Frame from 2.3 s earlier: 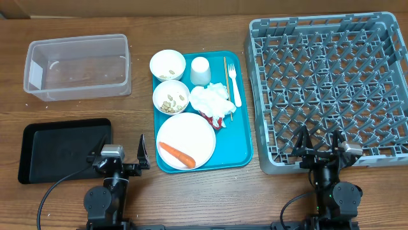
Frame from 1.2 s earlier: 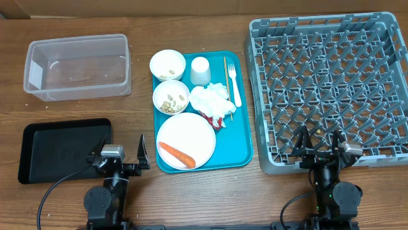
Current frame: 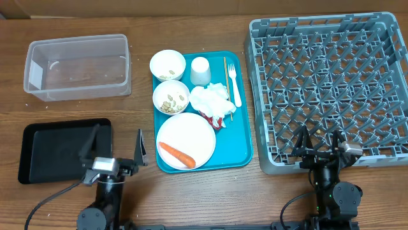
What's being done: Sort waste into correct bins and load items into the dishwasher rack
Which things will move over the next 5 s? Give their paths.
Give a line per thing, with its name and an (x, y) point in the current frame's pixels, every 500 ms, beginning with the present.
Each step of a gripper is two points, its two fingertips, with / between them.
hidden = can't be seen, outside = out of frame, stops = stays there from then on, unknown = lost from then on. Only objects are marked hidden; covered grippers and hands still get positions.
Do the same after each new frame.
orange carrot: (178, 155) (178, 155) (178, 155) (178, 155) (178, 155) (178, 155) (178, 154) (179, 153) (182, 151) (156, 126) (105, 108)
robot's left gripper: (101, 125)/(140, 130) (91, 116)/(136, 124) (112, 88)/(151, 107) (148, 125)/(173, 115) (146, 151)/(170, 126) (164, 153)/(186, 132) (173, 162)/(194, 143) (177, 155)/(189, 145) (180, 151)/(183, 148) (180, 131)/(184, 129) (102, 116)/(105, 112)

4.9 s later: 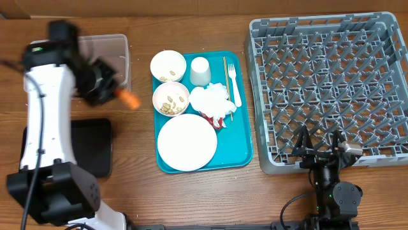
orange carrot: (119, 93) (76, 144) (66, 170) stops
pale pink bowl: (171, 99) (171, 99) (171, 99) (171, 99) (171, 99) (171, 99) (171, 99) (171, 99) (170, 99) (161, 91) (114, 91)
robot's left gripper: (117, 98)/(120, 94) (60, 151)/(62, 146) (57, 175)/(61, 160) (71, 128)/(84, 109) (170, 93)/(199, 89) (173, 105)/(195, 110) (175, 101)/(194, 108) (176, 104)/(191, 110) (180, 108)/(186, 110) (184, 93)/(184, 93) (132, 79)/(132, 78)

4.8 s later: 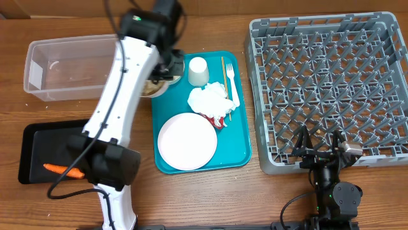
pale pink bowl: (151, 79) (59, 108) (59, 137) (75, 134) (74, 128) (81, 127) (94, 129) (117, 119) (149, 100) (167, 98) (168, 99)
robot's left gripper: (170, 78)/(170, 78) (72, 89)/(72, 89) (70, 118)/(70, 118) (75, 121)/(75, 121) (65, 122)/(65, 122) (62, 120)/(61, 120) (70, 125)/(70, 125) (123, 116)/(123, 116) (162, 92)/(162, 92) (177, 94)/(177, 94) (178, 96)/(185, 96)

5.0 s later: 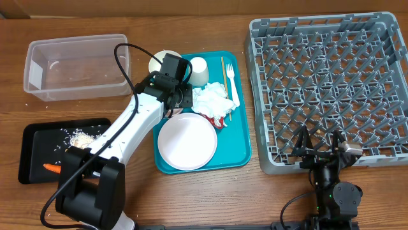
white bowl: (166, 68) (166, 68) (166, 68) (166, 68) (166, 68) (166, 68) (165, 67) (164, 66) (145, 52) (113, 62) (63, 109)
robot's left gripper: (178, 96)/(185, 96) (164, 52)/(182, 52) (170, 72)/(188, 76) (172, 73)/(187, 78) (173, 66)/(187, 71) (173, 68)/(186, 72) (176, 72)/(183, 74) (180, 71)/(180, 71) (178, 44)/(178, 44) (130, 32)/(130, 32) (73, 88)/(73, 88)

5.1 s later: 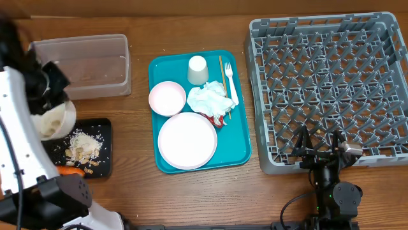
white bowl: (53, 119) (73, 132) (73, 130) (78, 124) (82, 124) (85, 125) (107, 111) (124, 94) (141, 77) (158, 59) (163, 65)
robot's left gripper: (69, 100)/(69, 100) (71, 120)/(71, 119) (71, 121)/(71, 120) (69, 117)/(69, 117) (64, 112)/(64, 112) (72, 116)/(72, 116) (103, 112)/(103, 112) (126, 37)/(126, 37) (175, 36)/(175, 36) (180, 52)/(181, 52) (173, 62)/(185, 62)

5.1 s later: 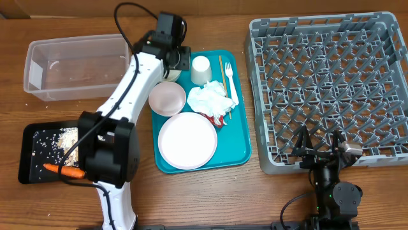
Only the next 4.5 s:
crumpled white napkin: (210, 99) (210, 99) (210, 99) (211, 100) (214, 99) (209, 83) (146, 60) (97, 78) (91, 83) (91, 83)
robot's left gripper: (170, 58)/(187, 59) (201, 81)/(230, 89) (204, 106)/(232, 102) (213, 106)/(226, 104) (219, 107)/(219, 107) (229, 83)/(229, 83) (143, 57)/(143, 57) (98, 66)/(122, 46) (211, 89)/(235, 89) (226, 112)/(240, 111)

